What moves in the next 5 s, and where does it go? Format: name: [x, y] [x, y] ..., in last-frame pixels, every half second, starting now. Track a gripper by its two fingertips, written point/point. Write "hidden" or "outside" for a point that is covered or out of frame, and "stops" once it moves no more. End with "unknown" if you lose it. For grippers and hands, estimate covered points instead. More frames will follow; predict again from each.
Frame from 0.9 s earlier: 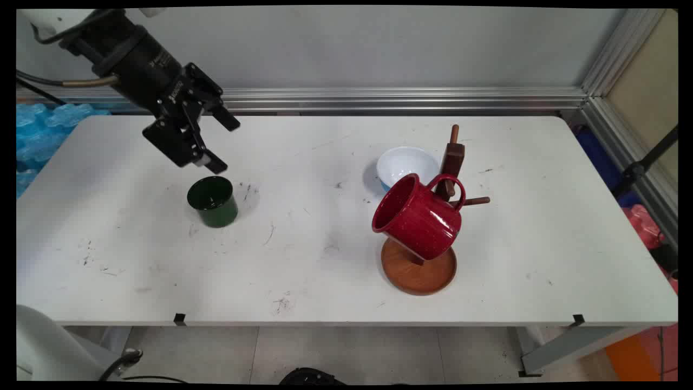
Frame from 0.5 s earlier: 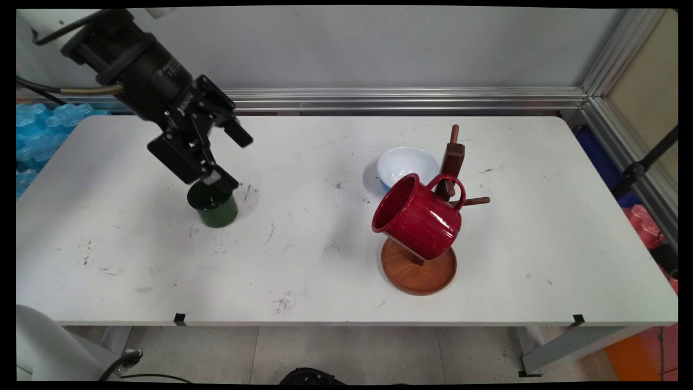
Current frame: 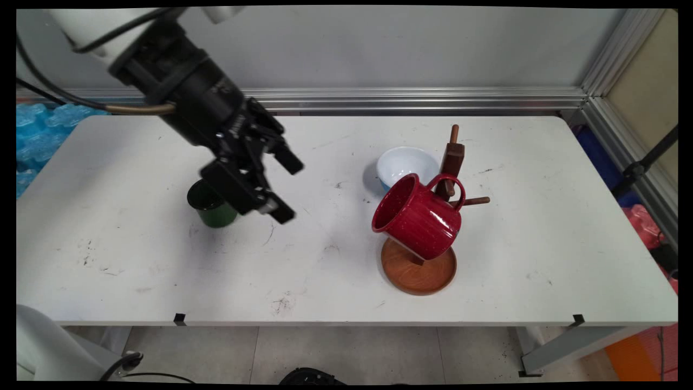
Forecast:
red mug: [419, 217] [419, 217] [419, 217] [419, 217] [419, 217] [419, 217] [423, 215] [426, 214] [413, 215] [397, 216] [379, 215]
robot gripper: [288, 218]/[298, 169] [336, 222]/[337, 175] [380, 228]/[373, 183] [393, 241]/[389, 199] [404, 245]/[402, 214] [412, 241]/[411, 230] [415, 237]/[414, 228] [418, 234]/[417, 226] [402, 236]/[401, 227] [384, 238]/[384, 228] [364, 237]/[364, 227]

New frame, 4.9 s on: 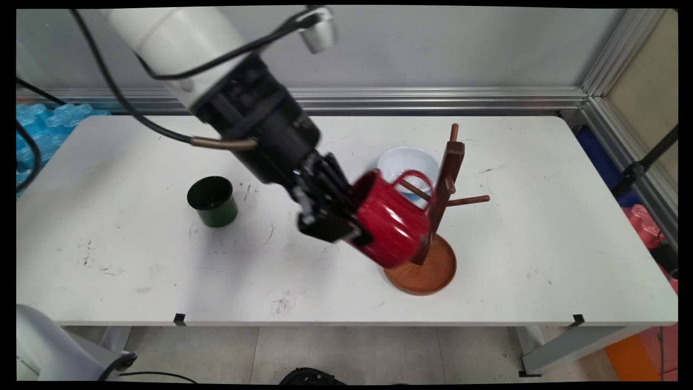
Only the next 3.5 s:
red mug: [384, 218] [345, 195] [306, 173] [269, 152] [260, 150] [252, 147] [245, 153] [242, 158]
robot gripper: [369, 241]/[369, 230] [330, 216]/[331, 207] [291, 192]/[293, 184] [254, 170]/[257, 162] [245, 166]/[249, 159] [236, 163]/[241, 156] [228, 166]/[234, 159] [225, 170]/[231, 163]

